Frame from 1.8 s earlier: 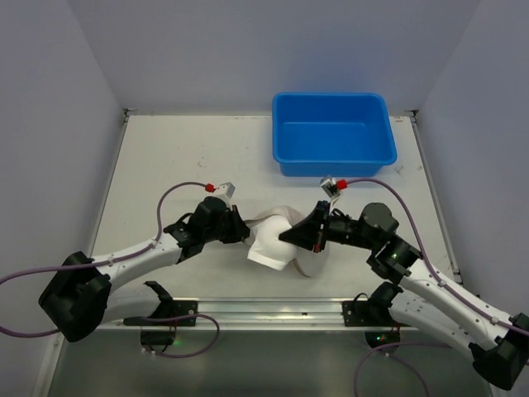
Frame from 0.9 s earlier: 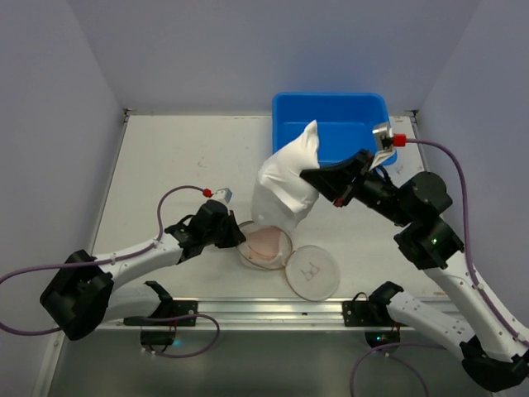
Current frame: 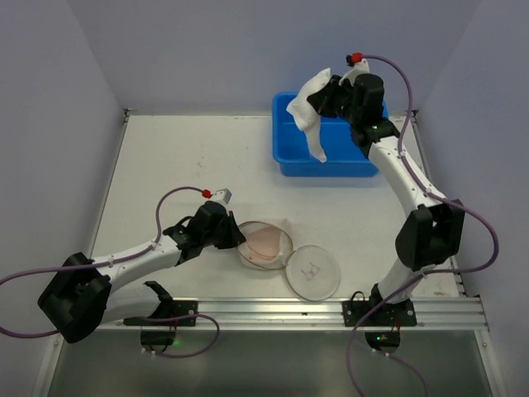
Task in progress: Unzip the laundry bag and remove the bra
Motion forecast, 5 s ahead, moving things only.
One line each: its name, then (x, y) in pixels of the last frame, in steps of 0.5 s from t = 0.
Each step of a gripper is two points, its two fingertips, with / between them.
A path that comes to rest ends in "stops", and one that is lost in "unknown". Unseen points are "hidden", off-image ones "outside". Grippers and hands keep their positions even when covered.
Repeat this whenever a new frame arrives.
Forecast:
white bra: (309, 112) (309, 132) (312, 137) (324, 142) stops
robot's right gripper: (310, 96)/(310, 96) (316, 115)/(317, 115) (312, 126)/(331, 131) (326, 110)/(355, 115) (277, 217)/(290, 212) (254, 246)/(262, 240) (253, 249)/(276, 234) (253, 247)/(262, 240) (270, 245)/(270, 245) (272, 246)/(272, 246) (267, 232)/(267, 232)

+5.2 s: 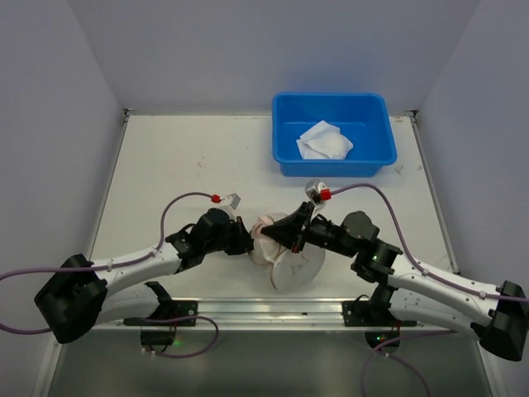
round white mesh laundry bag: (288, 251) (295, 251) (299, 255) (298, 259) (298, 259) (298, 259) (298, 259) (298, 258) (297, 256) (292, 254) (287, 251)
pale pink bra: (267, 232) (274, 233) (275, 227) (295, 186) (341, 123) (346, 116) (348, 130) (352, 135) stops
robot's left gripper: (258, 245)/(258, 245) (264, 252)/(264, 252) (259, 239)/(259, 239) (256, 245)/(256, 245) (254, 246)/(254, 246) (254, 246)/(254, 246) (254, 246)/(254, 246) (253, 245)/(254, 245) (254, 231)/(258, 231) (248, 228)/(251, 228) (243, 224)/(244, 224)
robot's right gripper: (263, 229)/(263, 229) (282, 212)/(282, 212) (280, 238)/(280, 238) (299, 195)/(299, 195) (355, 98)/(355, 98) (357, 74)/(357, 74) (359, 129)/(359, 129) (348, 118)/(372, 126) (343, 166)/(369, 174) (324, 240)/(345, 250) (309, 247)/(329, 256)

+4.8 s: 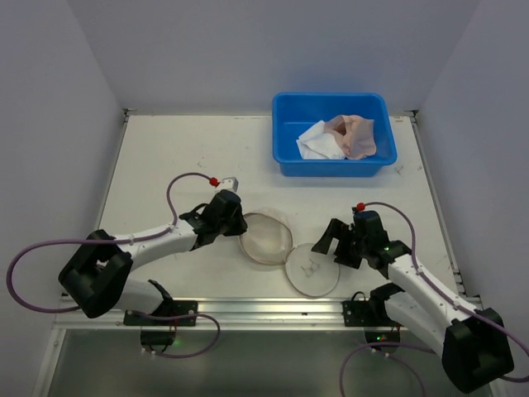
round white mesh laundry bag: (289, 253) (282, 248) (281, 248) (280, 244) (285, 224) (284, 212) (271, 215) (264, 217) (258, 217) stops
robot's left gripper: (244, 225)/(246, 225) (235, 224)/(236, 223) (235, 224)/(236, 224) (235, 224)/(237, 224) (237, 223)/(238, 223) (244, 231)/(245, 231) (253, 234)/(254, 234) (252, 234)/(253, 234) (234, 237)/(251, 234) (214, 227)/(239, 224) (200, 196)/(228, 192)
robot's right gripper: (314, 249)/(334, 259) (311, 242)/(331, 250) (317, 249)/(331, 255) (323, 254)/(324, 255) (333, 222)/(333, 222) (322, 187)/(322, 187) (279, 189)/(279, 189) (240, 200)/(240, 200) (232, 214)/(232, 214) (224, 212)/(245, 211) (284, 157)/(311, 158)

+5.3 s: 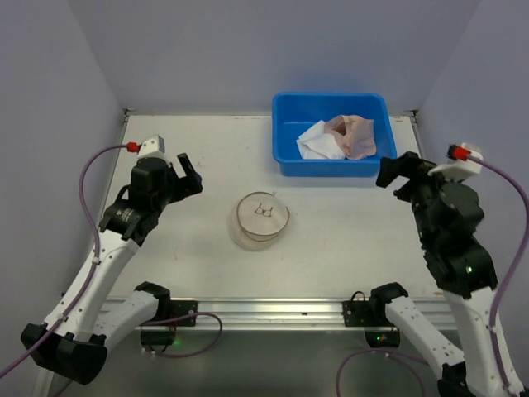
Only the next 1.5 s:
robot's left gripper: (171, 187)/(200, 178) (132, 183)/(164, 173) (105, 195)/(140, 184) (102, 200)/(137, 189)
robot's right gripper: (385, 159)/(419, 169) (438, 204)/(477, 213) (449, 222)/(489, 229) (446, 225)/(486, 229)

